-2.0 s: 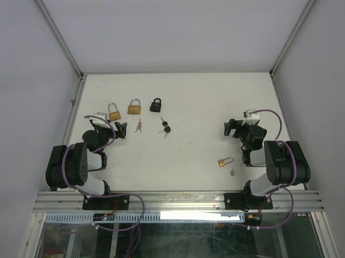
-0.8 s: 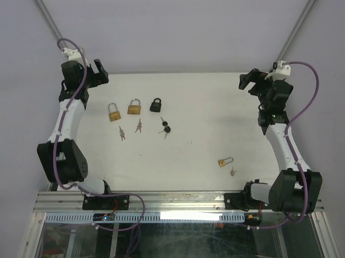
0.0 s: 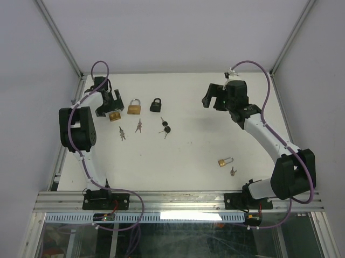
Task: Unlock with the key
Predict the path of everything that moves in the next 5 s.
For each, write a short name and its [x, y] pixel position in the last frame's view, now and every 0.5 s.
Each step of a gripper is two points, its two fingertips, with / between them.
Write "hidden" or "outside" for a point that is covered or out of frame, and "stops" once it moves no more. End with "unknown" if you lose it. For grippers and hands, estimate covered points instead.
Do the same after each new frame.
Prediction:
large brass padlock with long shackle: [114, 112] [114, 112] [114, 113] [116, 107] [129, 99] [144, 105] [147, 107] hidden hidden hidden [189, 147]
robot's left gripper: [106, 115]/[122, 110] [106, 119]/[122, 115] [112, 118]/[118, 116] [110, 119]/[119, 118] [132, 102]/[140, 108] [140, 104]/[147, 112] [137, 105]/[150, 118] [113, 124]/[131, 122] [110, 130]/[126, 126] [116, 132]/[125, 129] [121, 131]/[122, 130]
robot's right gripper: [203, 100]/[220, 102] [204, 101]/[221, 104] [204, 101]/[221, 104] [197, 96]/[212, 98] [144, 92]/[156, 89] [145, 92]/[147, 91] [170, 109]/[170, 109] [188, 137]/[189, 137] [184, 138]/[194, 139] [181, 134]/[201, 136] [186, 126]/[207, 128]

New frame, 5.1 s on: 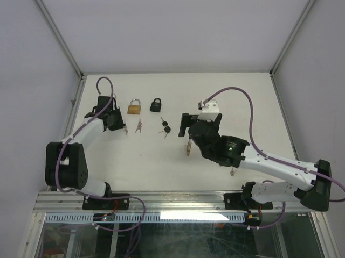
silver keys on a ring: [125, 128] [139, 110] [148, 98] [149, 96] [150, 93] [147, 92] [145, 99] [149, 101] [155, 100] [159, 99] [160, 100]
robot's left gripper: [124, 126]/[125, 126] [140, 98]/[140, 98] [146, 95]/[146, 96] [147, 93]/[147, 93] [148, 90]/[148, 91] [144, 88]/[145, 89] [138, 101]/[138, 101] [155, 95]/[155, 95] [156, 95]/[157, 96] stops
robot's right gripper: [182, 121]/[204, 121] [162, 97]/[178, 91] [150, 84]/[166, 78] [164, 78]/[180, 72] [153, 90]/[170, 84] [184, 87]/[186, 86] [212, 87]/[225, 88] [158, 121]/[159, 109] [156, 117]/[158, 106] [161, 102]/[163, 98] [158, 100]/[160, 94]

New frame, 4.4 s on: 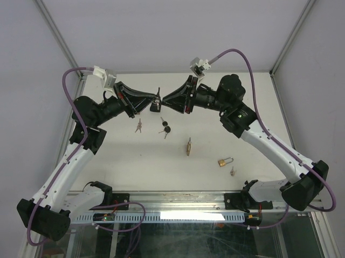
silver keys on a ring: [158, 99] [159, 100] [160, 100] [165, 112] [163, 125] [158, 132] [154, 130] [149, 132] [146, 135] [145, 131] [146, 134]
robot's left gripper: [156, 95]/[156, 96] [158, 97]/[158, 98] [158, 97]/[158, 98] [152, 96]/[159, 116] [151, 112]/[153, 121] [155, 120]/[155, 122] [155, 122]/[155, 122] [146, 119]/[145, 120] [142, 137]/[142, 137] stops
robot's right gripper: [161, 102]/[162, 99] [159, 100]/[161, 95] [159, 98]/[159, 98] [166, 107]/[166, 107] [158, 126]/[158, 126] [154, 127]/[154, 127] [153, 128]/[153, 128] [165, 121]/[174, 113] [164, 121]/[173, 106] [146, 138]/[149, 124] [143, 134]/[143, 127]

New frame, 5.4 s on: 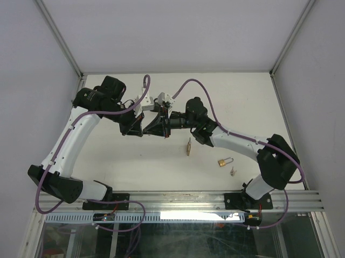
silver keys on a ring: [146, 133] [148, 136] [157, 128] [167, 123] [198, 120] [219, 125] [221, 128] [222, 131] [223, 132] [226, 136] [229, 139]
robot's left gripper: [143, 135]/[143, 136] [144, 135]/[144, 137] [146, 125]/[148, 135] [154, 115]/[157, 127] [172, 114]/[184, 128] [189, 120]/[197, 136] [198, 120]/[194, 139] [191, 121]/[195, 139] [194, 124]/[208, 141] [189, 136]/[206, 147] [180, 144]/[197, 152]
robot's right gripper: [142, 132]/[143, 132] [143, 132]/[143, 132] [154, 125]/[154, 125] [164, 113]/[164, 113] [215, 99]/[215, 99] [221, 121]/[221, 121] [220, 126]/[220, 126] [223, 127]/[223, 127] [224, 127]/[224, 127] [227, 132]/[228, 132] [230, 135]/[231, 135]

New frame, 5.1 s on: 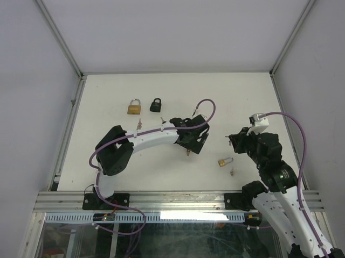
large brass padlock with long shackle: [189, 147] [189, 147] [189, 144] [192, 99] [183, 80] [178, 74] [190, 69] [190, 69] [190, 69] [190, 68] [188, 69]
silver keys on a ring: [230, 139] [230, 139] [229, 138] [226, 113] [230, 96] [232, 86] [218, 81] [217, 82] [218, 83] [214, 80] [208, 79]
robot's left gripper: [180, 143]/[196, 151] [184, 146]/[192, 150] [188, 146]/[189, 147] [193, 107]/[194, 108] [174, 62]/[174, 65] [184, 75]/[182, 79] [194, 69]/[193, 71] stops
robot's right gripper: [230, 136]/[231, 135] [230, 136]/[231, 136] [230, 135]/[230, 135] [227, 111]/[227, 110] [231, 78]/[231, 78] [239, 76]/[240, 75] [215, 72]/[215, 71] [220, 76]/[220, 76] [217, 75]/[217, 75] [214, 73]/[214, 73] [205, 71]/[205, 71]

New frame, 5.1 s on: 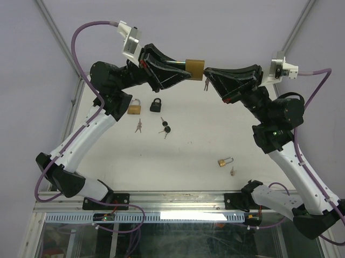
large brass padlock with long shackle: [187, 69] [180, 75] [178, 87] [177, 100] [178, 105] [182, 105] [183, 105] [184, 107] [184, 111] [181, 118] [166, 126]
silver keys on a ring: [206, 78] [199, 83] [196, 95] [195, 108] [195, 115] [196, 118] [198, 118] hidden [200, 126] [197, 127] [178, 132]
robot's left gripper: [194, 71]/[193, 74] [187, 74]/[188, 78] [182, 93]/[182, 97] [180, 102]/[180, 107] [185, 107]/[185, 110] [186, 106]/[186, 109] [186, 106]/[186, 109] [186, 105]/[186, 111] [179, 103]/[179, 109] [173, 115]/[173, 117] [170, 116]/[170, 118]
robot's right gripper: [203, 70]/[203, 70] [197, 73]/[197, 72] [190, 91]/[190, 91] [188, 101]/[190, 102] [198, 119]/[204, 103] [191, 121]/[199, 105] [187, 111]/[189, 105] [187, 111]/[188, 110] [191, 115]/[192, 113] [190, 116]/[190, 116] [193, 109]/[201, 119]

